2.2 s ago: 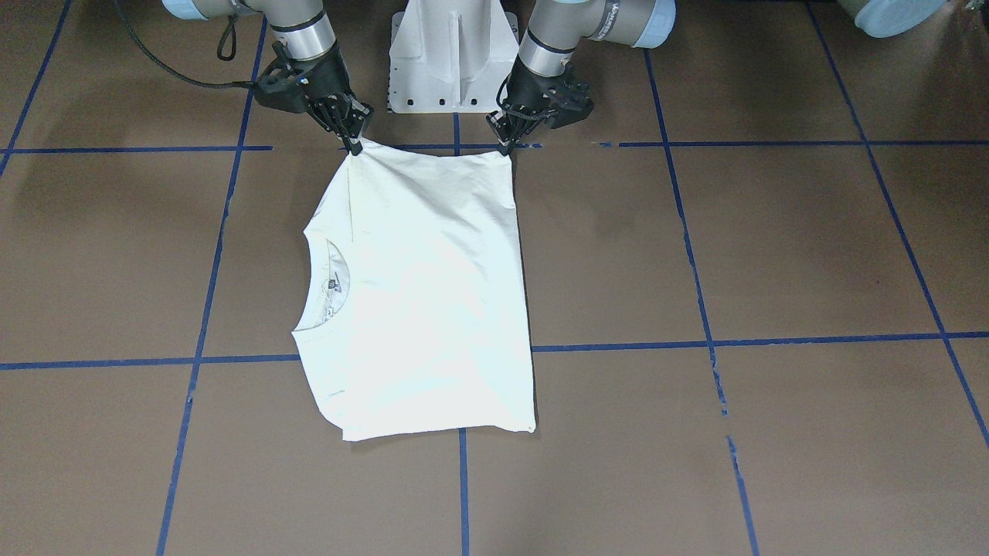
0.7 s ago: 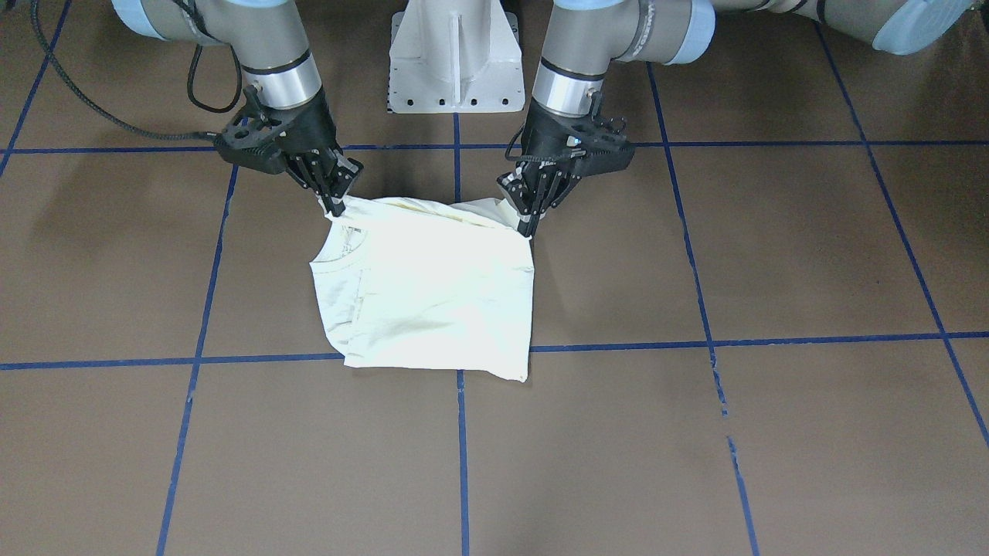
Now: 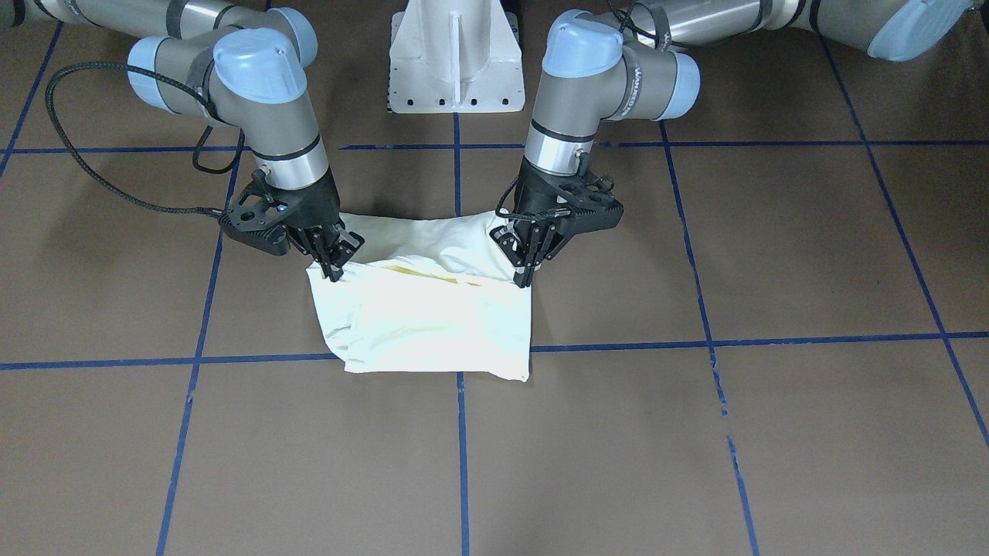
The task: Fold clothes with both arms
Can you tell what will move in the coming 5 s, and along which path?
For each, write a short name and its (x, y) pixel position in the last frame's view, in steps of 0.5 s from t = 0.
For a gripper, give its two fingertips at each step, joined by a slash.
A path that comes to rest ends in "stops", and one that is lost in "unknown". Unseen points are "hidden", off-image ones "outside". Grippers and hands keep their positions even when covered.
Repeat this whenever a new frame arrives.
robot's left gripper: (521, 286)/(520, 286) (524, 324)/(522, 324) (560, 321)/(540, 319) (544, 311)/(544, 311) (507, 282)/(506, 282) (495, 242)/(495, 242) (510, 222)/(510, 222) (503, 208)/(503, 208) (451, 232)/(451, 231) (463, 240)/(463, 240) (494, 241)/(494, 241)
robot's right gripper: (337, 280)/(336, 279) (341, 313)/(340, 313) (337, 326)/(336, 325) (339, 327)/(338, 326) (343, 327)/(342, 326) (345, 327)/(343, 326) (341, 329)/(340, 329) stops

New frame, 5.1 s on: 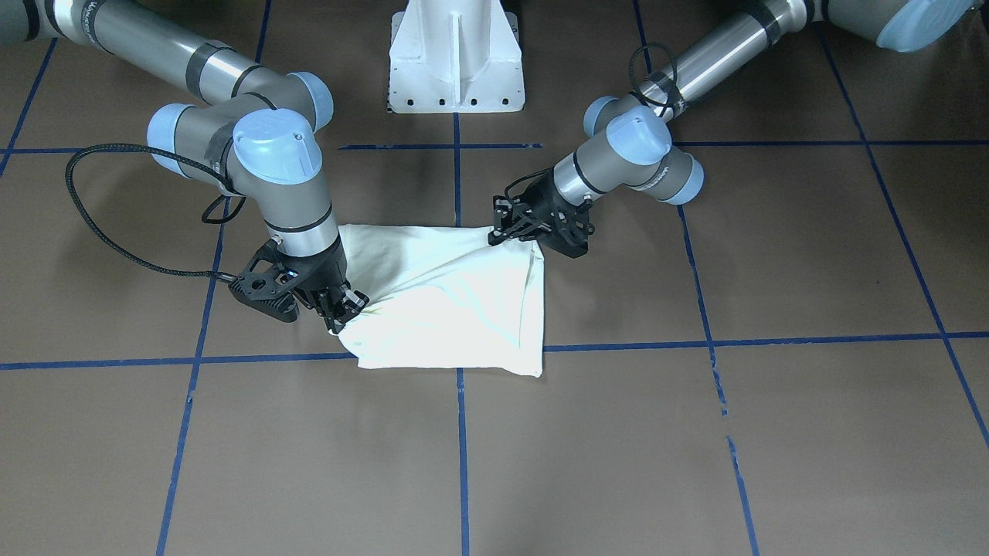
white T-shirt: (439, 298) (435, 313) (434, 315) stops
robot's left gripper: (498, 240)/(497, 240) (509, 232)/(509, 232) (523, 259)/(522, 259) (527, 308)/(516, 305) (525, 333)/(506, 331) (516, 342)/(500, 340) (508, 340)/(497, 339) (493, 340)/(492, 340) (503, 353)/(502, 353) (522, 357)/(521, 357) (544, 361)/(536, 361)
robot's right gripper: (337, 332)/(335, 331) (338, 333)/(336, 332) (339, 335)/(337, 335) (342, 340)/(329, 334) (357, 344)/(310, 324) (356, 343)/(306, 322) stops

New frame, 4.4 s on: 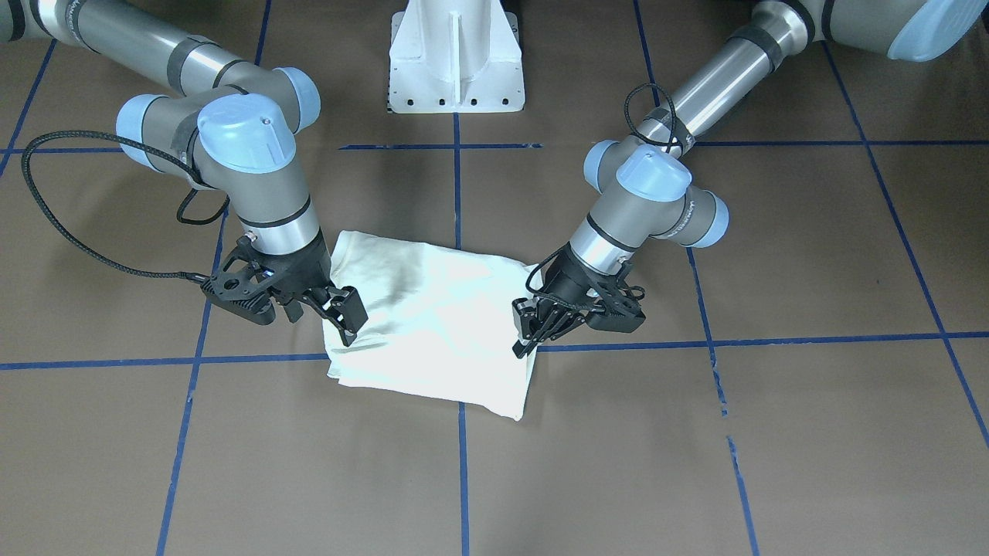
robot's left gripper: (517, 357)/(516, 357) (531, 359)/(530, 359) (552, 352)/(541, 353) (505, 315)/(505, 315) (531, 293)/(531, 293) (548, 299)/(547, 299) (564, 294)/(564, 294) (698, 287)/(698, 287) (956, 289)/(950, 287) outside outside
robot's right gripper: (350, 343)/(300, 322) (350, 343)/(300, 321) (348, 331)/(297, 311) (335, 324)/(285, 304) (333, 324)/(284, 303) (335, 324)/(286, 304) (333, 326)/(283, 306) (214, 348)/(159, 329) outside outside outside

